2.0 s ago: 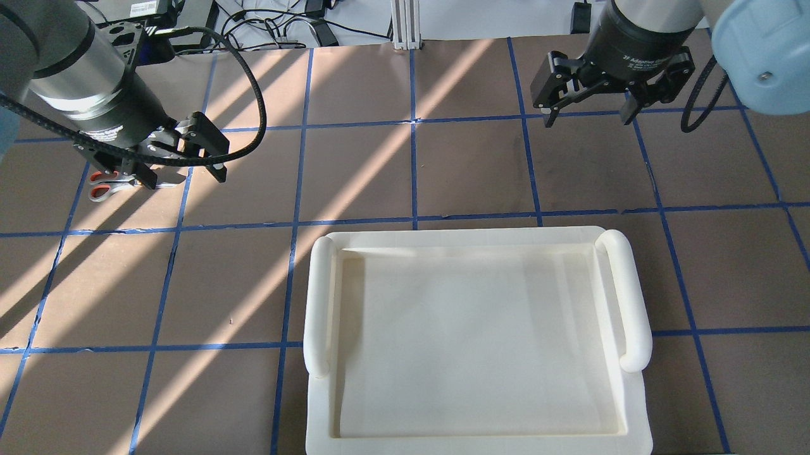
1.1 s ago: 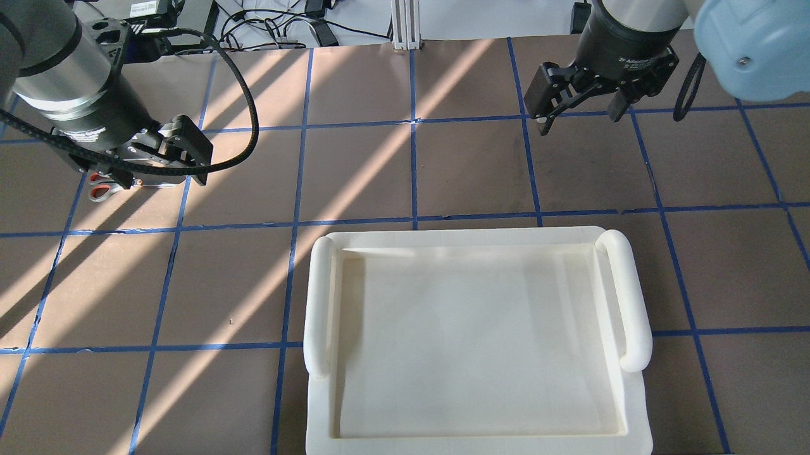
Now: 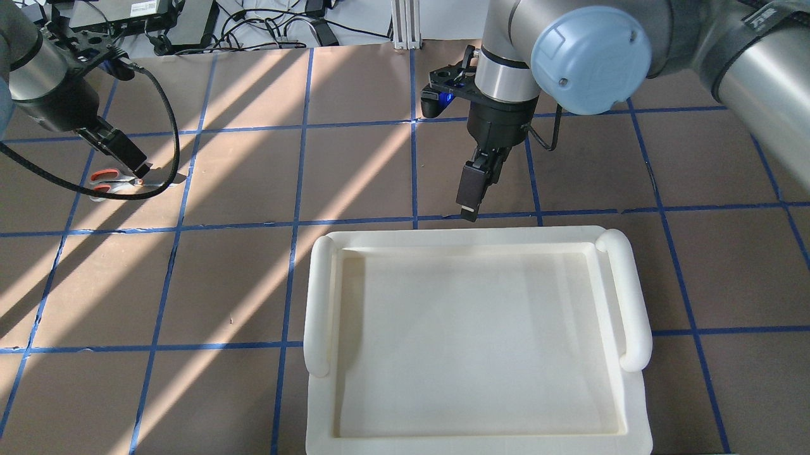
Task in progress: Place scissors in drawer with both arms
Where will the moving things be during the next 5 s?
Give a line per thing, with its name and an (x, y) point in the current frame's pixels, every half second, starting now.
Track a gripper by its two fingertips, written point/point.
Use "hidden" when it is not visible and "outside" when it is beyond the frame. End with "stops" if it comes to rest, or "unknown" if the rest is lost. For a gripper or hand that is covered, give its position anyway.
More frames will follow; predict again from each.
orange-handled scissors: (129, 183) (129, 183) (129, 183) (129, 183) (129, 183) (129, 183) (129, 183) (129, 183) (126, 182) (125, 178) (132, 158)
wooden drawer with white handle: hidden hidden hidden hidden hidden hidden hidden (452, 265) (450, 239) (450, 216) (451, 204)
robot's left gripper: (105, 146)/(144, 172) (99, 152)/(115, 187) (96, 155)/(103, 192) (110, 151)/(110, 188) (124, 153)/(120, 189) (135, 162)/(130, 196) (134, 165)/(129, 198) (133, 168)/(128, 198) (134, 175)/(131, 193) (133, 173)/(130, 187) (141, 149)/(137, 163)
robot's right gripper: (469, 218)/(490, 183) (464, 218)/(468, 183) (460, 227)/(454, 194) (449, 240)/(441, 209) (448, 256)/(441, 226) (447, 259)/(441, 233) (449, 250)/(444, 232) (453, 232)/(448, 214) (451, 202)/(446, 185) (448, 180)/(444, 163) (452, 162)/(447, 145)

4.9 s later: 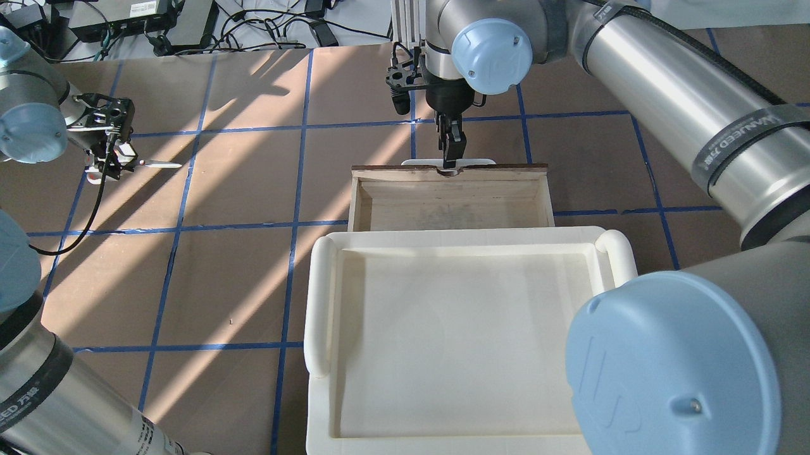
orange-handled scissors: (127, 164) (162, 134) (208, 119) (249, 121) (298, 134) (362, 161) (400, 195) (410, 210) (413, 215) (415, 220) (418, 220)
robot's left gripper: (138, 155)/(134, 169) (173, 125)/(167, 140) (222, 113)/(215, 129) (259, 115)/(252, 132) (304, 124)/(298, 142) (371, 153)/(367, 172) (405, 189)/(402, 208) (416, 203)/(412, 222) (420, 209)/(416, 227) (422, 209)/(418, 228) (422, 179)/(417, 219)
robot's right gripper: (450, 165)/(446, 148) (454, 159)/(450, 142) (445, 158)/(441, 140) (453, 134)/(454, 112) (494, 128)/(526, 93) (515, 145)/(579, 130) (531, 161)/(608, 162) (566, 126)/(643, 127) (559, 111)/(632, 113) (555, 112)/(627, 113) (547, 112)/(618, 113)

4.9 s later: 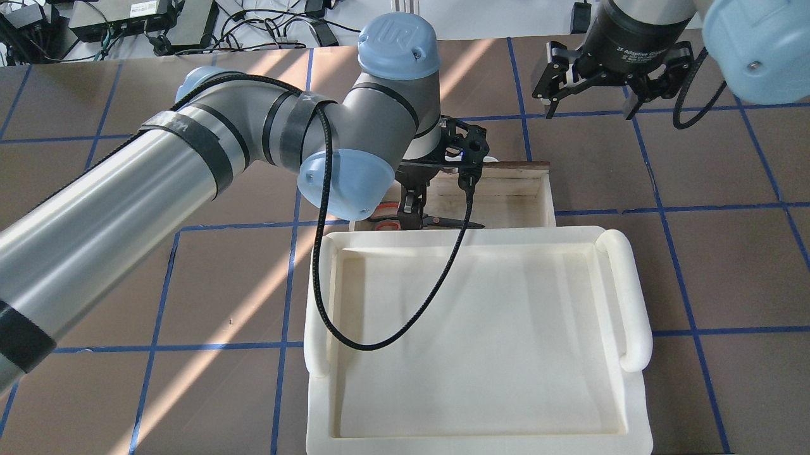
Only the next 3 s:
robot's left gripper: (423, 185)/(417, 224) (397, 142)/(407, 184) (331, 119)/(372, 149) (221, 114)/(278, 126) (181, 122)/(243, 123) (188, 130)/(252, 126) (164, 146)/(230, 143)

